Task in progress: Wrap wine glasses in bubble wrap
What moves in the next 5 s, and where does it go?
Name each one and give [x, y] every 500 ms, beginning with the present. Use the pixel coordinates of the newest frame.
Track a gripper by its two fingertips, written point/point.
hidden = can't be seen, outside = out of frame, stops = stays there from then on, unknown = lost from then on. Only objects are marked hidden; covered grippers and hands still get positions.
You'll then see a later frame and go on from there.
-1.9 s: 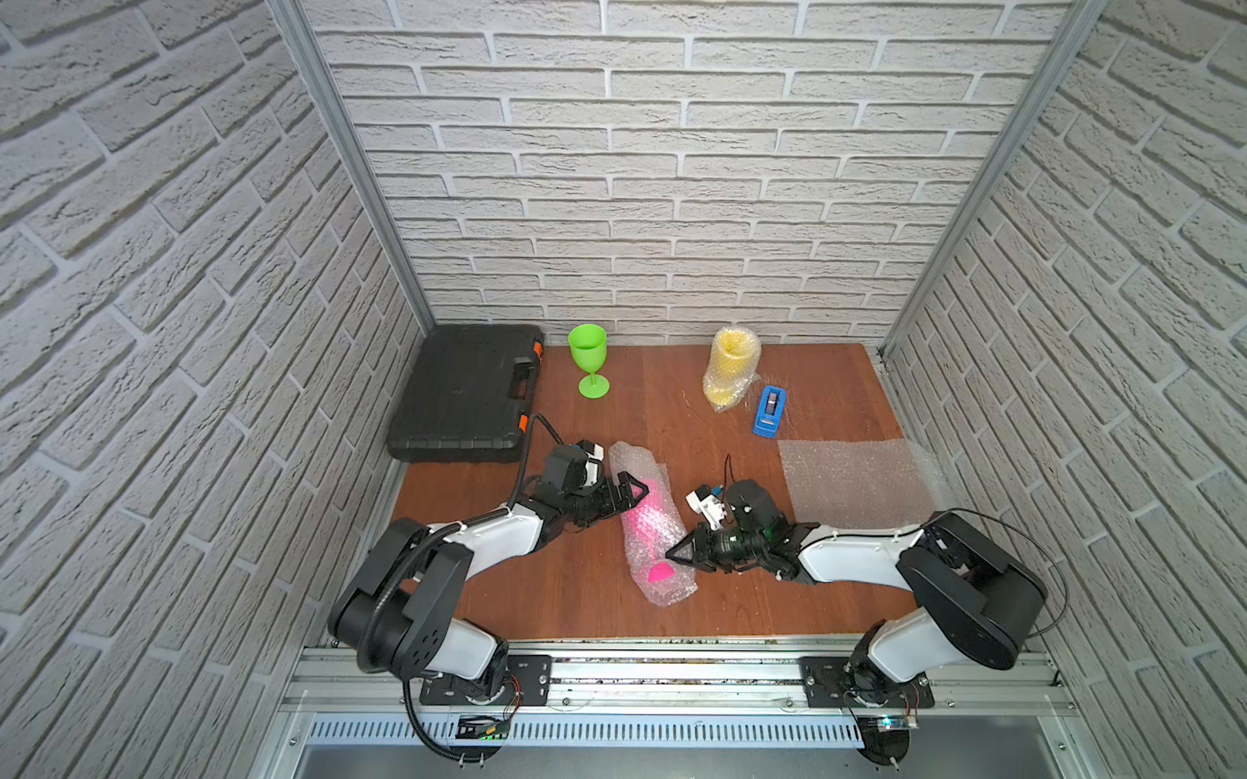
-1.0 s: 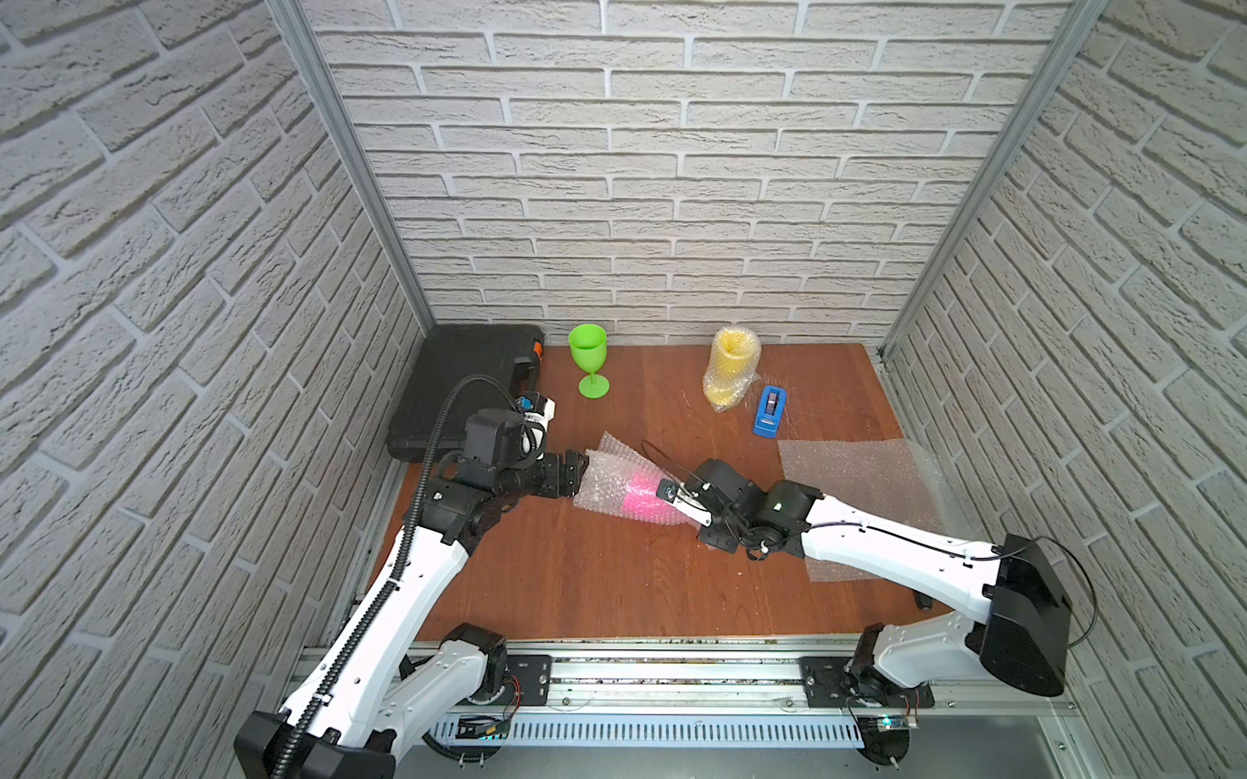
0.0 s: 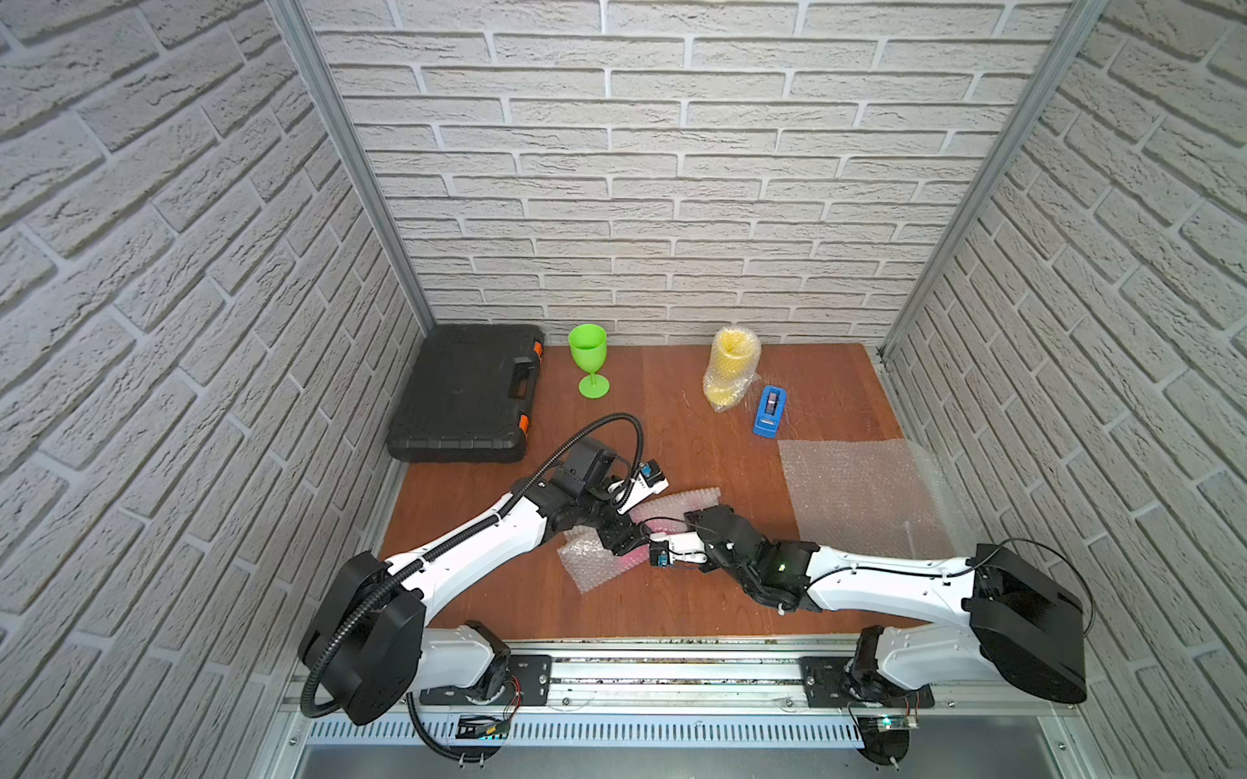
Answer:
robot's left gripper: [638, 507]/[654, 539] [650, 526]/[652, 531] [650, 529]/[651, 532] [651, 532]/[652, 537] stops
robot's right gripper: [686, 517]/[686, 516] [687, 520]/[687, 513] [695, 523]/[698, 500] [722, 460]/[735, 451] [751, 432]/[763, 438] [771, 410]/[776, 415] stops

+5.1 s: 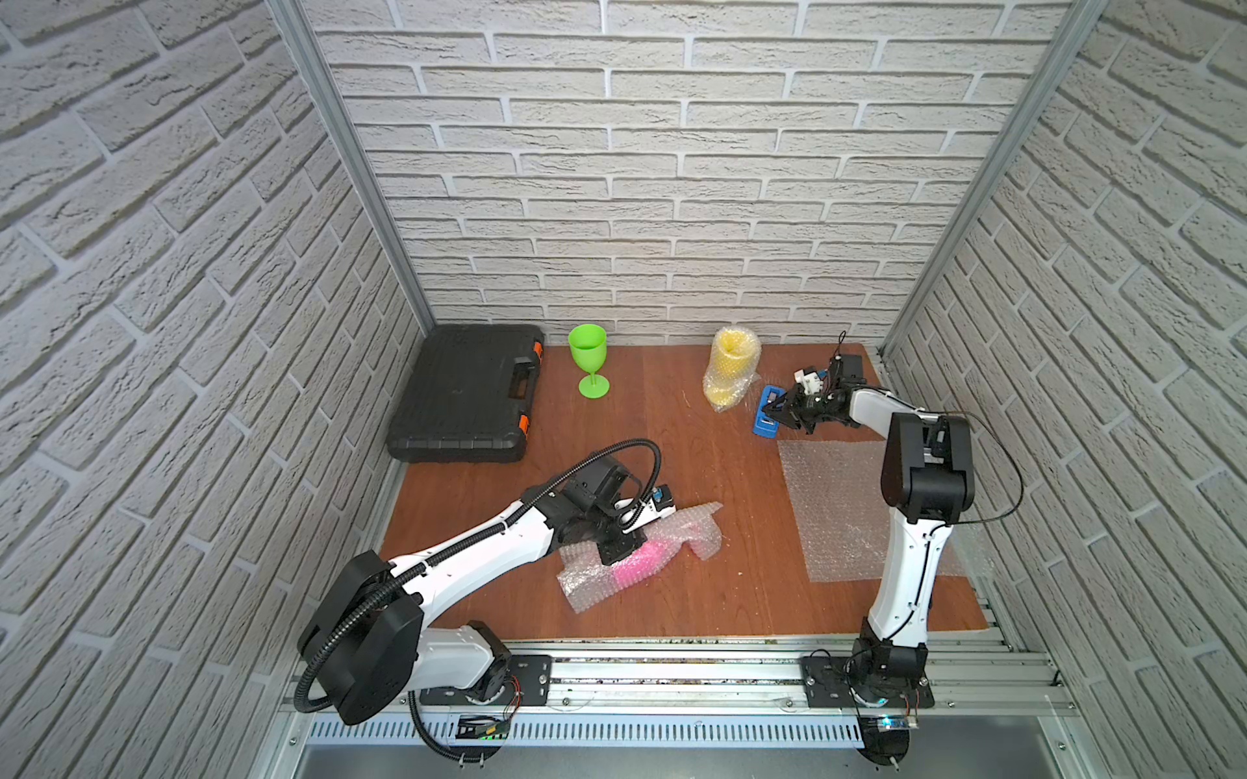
robot's right gripper: [763, 409]/[766, 413] [770, 413]/[770, 413] [769, 426]/[769, 426] [750, 478]/[750, 478] [743, 504]/[750, 511] [767, 432]/[776, 441] [760, 427]/[765, 432] [764, 430]/[764, 430] [766, 433]/[766, 433] [778, 451]/[778, 451] [775, 433]/[775, 433]

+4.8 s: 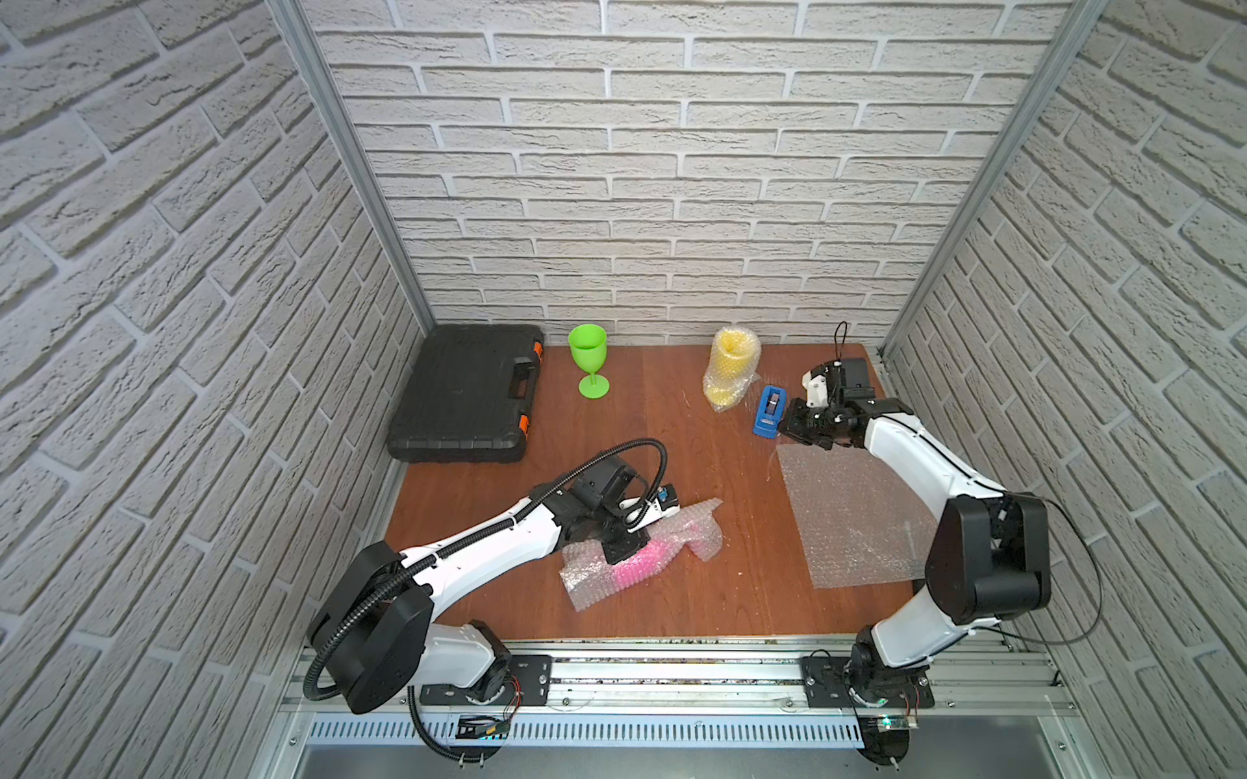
robot's right gripper: [778, 427]/[778, 427] [768, 470]/[768, 470] [740, 540]/[740, 540] [682, 513]/[682, 513] [666, 507]/[666, 507] [671, 506]/[671, 506] [664, 515]/[664, 515] [699, 538]/[709, 537] [710, 522]/[730, 509] [680, 582]/[690, 543] [675, 560]/[676, 555]

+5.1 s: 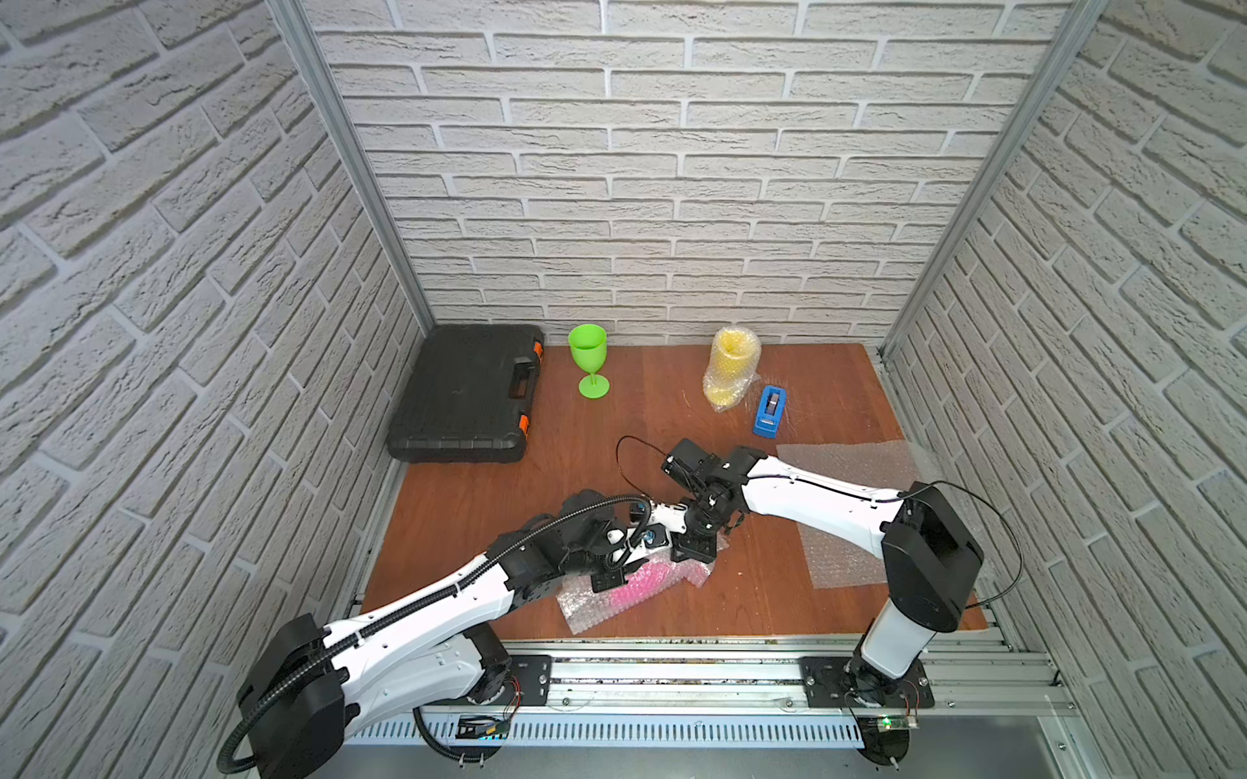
pink wine glass in bubble wrap: [635, 578] [647, 534] [640, 518] [644, 527] [649, 532] [651, 541] [652, 546] [643, 547] [643, 535] stops
robot's left gripper: [643, 546]/[646, 561] [610, 480]/[635, 537] [559, 514]/[582, 580] [575, 497]/[599, 561] [573, 485]/[602, 543] [592, 499]/[612, 561] [607, 537]/[609, 545] [614, 523]/[615, 525] stops
robot's right gripper: [675, 559]/[675, 556] [683, 530]/[684, 529] [684, 523]/[684, 521] [689, 531]/[689, 530] [693, 542]/[692, 541] [699, 553]/[698, 551] [691, 551]/[691, 549] [679, 564]/[679, 537] [659, 557]/[666, 532] [664, 536]/[665, 533] [664, 555]/[670, 527]

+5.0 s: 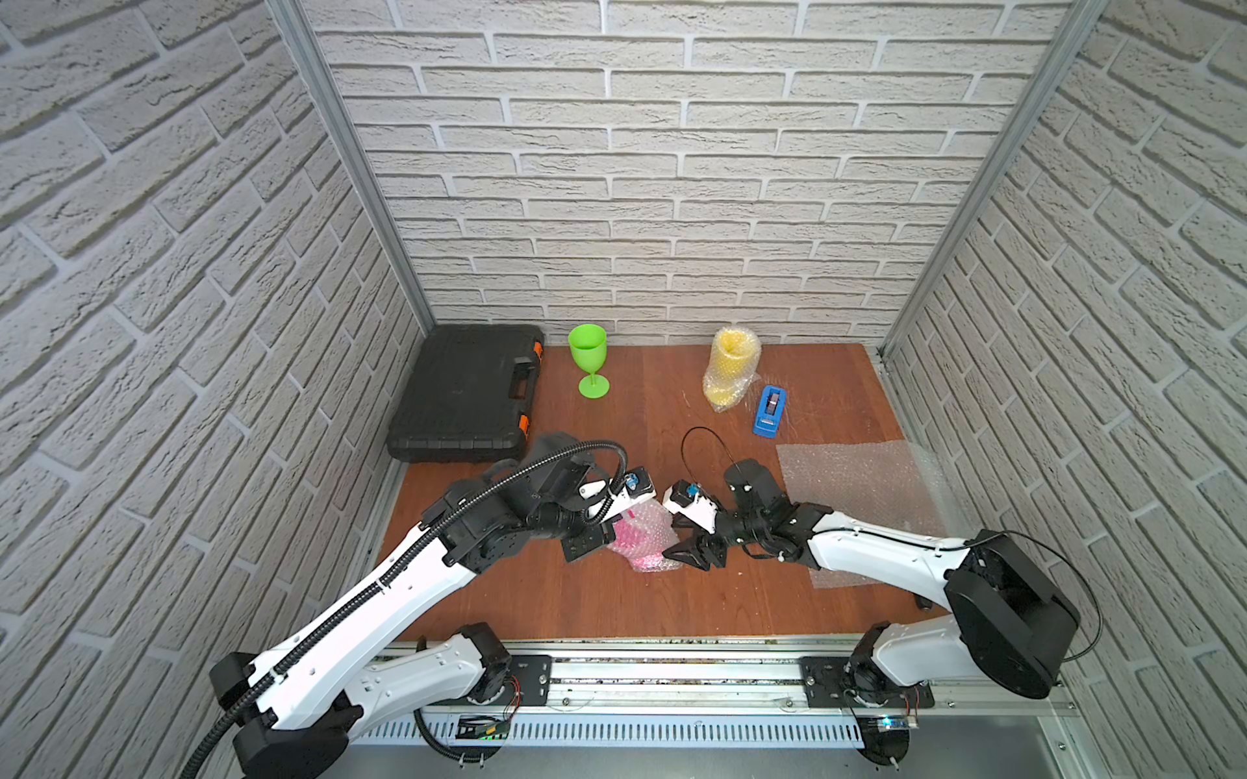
robot's left gripper: [619, 516]/[619, 518] [620, 518]/[620, 520] [623, 527]/[624, 529] [646, 524]/[647, 525] [629, 499]/[642, 518] [625, 472]/[642, 492] [632, 485]/[647, 502] [624, 480]/[641, 499] [631, 507]/[637, 514] [643, 503]/[644, 503] [621, 480]/[636, 494]
robot's right gripper: [664, 555]/[670, 527] [659, 550]/[660, 545] [659, 552]/[659, 552] [659, 545]/[659, 545] [658, 540]/[658, 539] [655, 536]/[655, 536] stops

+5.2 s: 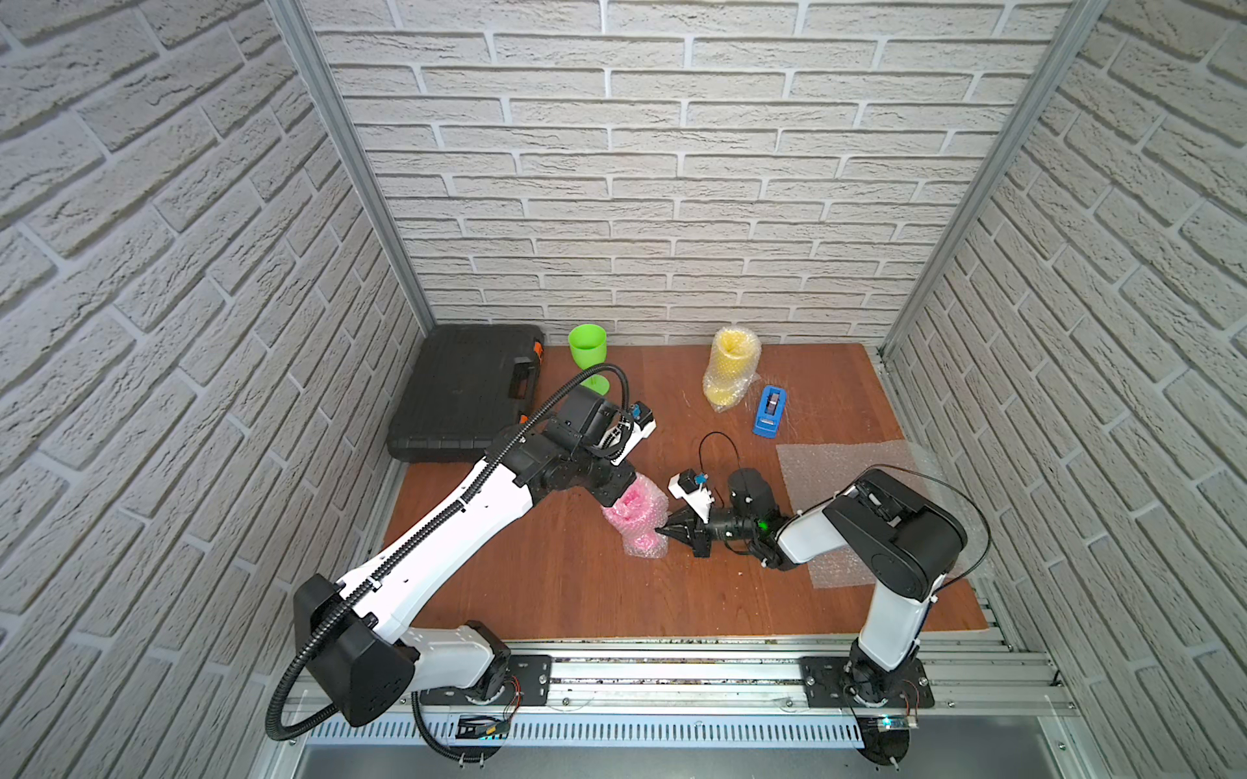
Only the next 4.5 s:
pink wine glass in bubble wrap: [637, 516] [639, 518] [638, 515] [636, 512] [635, 510] [635, 509] [640, 509] [640, 490] [670, 426] [676, 388]
robot's left gripper: [624, 471]/[634, 481] [642, 501]/[645, 503] [622, 471]/[636, 482] [586, 496]/[608, 503] [600, 492]/[603, 492] [599, 487]/[603, 488] [608, 488]/[613, 489] [601, 471]/[628, 474] [538, 445]/[580, 446] [551, 470]/[589, 470]
robot's right gripper: [655, 529]/[655, 529] [655, 530]/[655, 530] [655, 530]/[655, 529] [655, 530]/[655, 529] [657, 532]/[661, 520] [664, 477]/[676, 470] [649, 492]/[667, 491] [668, 481]/[670, 481] [700, 401]/[701, 401] [699, 372]/[700, 372]

